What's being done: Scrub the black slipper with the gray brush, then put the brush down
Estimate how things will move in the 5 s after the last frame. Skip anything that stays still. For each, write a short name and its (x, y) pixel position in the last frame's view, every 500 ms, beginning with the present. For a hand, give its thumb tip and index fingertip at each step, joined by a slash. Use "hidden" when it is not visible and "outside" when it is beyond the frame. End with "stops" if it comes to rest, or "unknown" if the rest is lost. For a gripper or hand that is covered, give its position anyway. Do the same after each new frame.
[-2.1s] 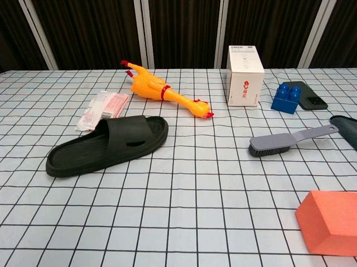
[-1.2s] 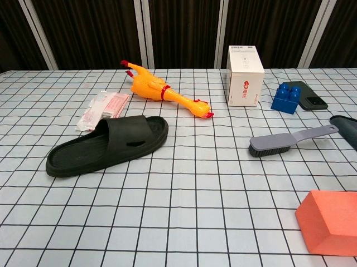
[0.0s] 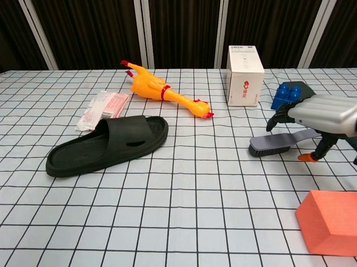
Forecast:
gray brush: (289, 140) (289, 140) (289, 140) (289, 141) (288, 141) (289, 142) (288, 139) (280, 129) (267, 118) (257, 114) (255, 113)
black slipper: (108, 146) (108, 146) (108, 146) (108, 146) (108, 146) (108, 146) (108, 146) (108, 146) (108, 146) (107, 147) (99, 149)
left robot hand: outside outside outside outside outside outside outside outside (18, 153)/(51, 125) (50, 167)/(76, 148) (32, 174)/(59, 157)
right robot hand: (298, 158)/(268, 130) (285, 154)/(263, 133) (281, 156)/(260, 136) (278, 157)/(258, 138) (277, 157)/(262, 141) (276, 158)/(264, 142) (276, 155)/(263, 139) (267, 144)/(255, 128) (254, 131)/(242, 115) (244, 127)/(231, 111) (241, 126)/(230, 110)

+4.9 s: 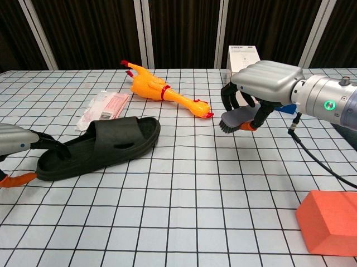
gray brush: (254, 113) (243, 116) (205, 124) (158, 133) (141, 132) (129, 129) (119, 131) (125, 137) (136, 142) (119, 144) (120, 146)
left robot hand: (36, 175)/(64, 159) (25, 169)/(50, 155) (30, 165)/(53, 151) (35, 162)/(60, 146) (36, 165)/(61, 150) (36, 173)/(63, 156) (37, 174)/(63, 157) (37, 173)/(63, 158) (36, 173)/(63, 158) stops
right robot hand: (240, 126)/(229, 110) (228, 129)/(218, 112) (189, 137)/(181, 119) (142, 147)/(134, 127) (124, 143)/(120, 123) (111, 138)/(109, 118) (101, 141)/(100, 119) (106, 148)/(105, 126) (117, 153)/(114, 130) (100, 156)/(97, 132) (101, 158)/(98, 134)

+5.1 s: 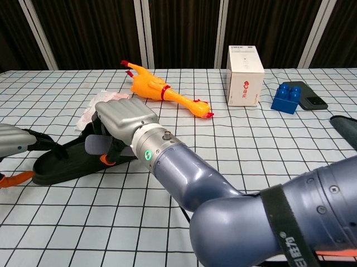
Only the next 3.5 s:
gray brush: (120, 146) (141, 141) (142, 128) (180, 130) (246, 134) (263, 134) (258, 132) (257, 132)
left robot hand: (33, 174)/(61, 159) (32, 175)/(61, 159) (35, 168)/(63, 152) (26, 149)/(56, 119) (0, 127)/(20, 93) outside outside outside
right robot hand: (101, 158)/(98, 134) (122, 154)/(118, 132) (124, 142)/(119, 119) (161, 147)/(151, 127) (230, 150)/(218, 135) (250, 150)/(231, 132) (248, 145)/(211, 118) (290, 125)/(251, 80)

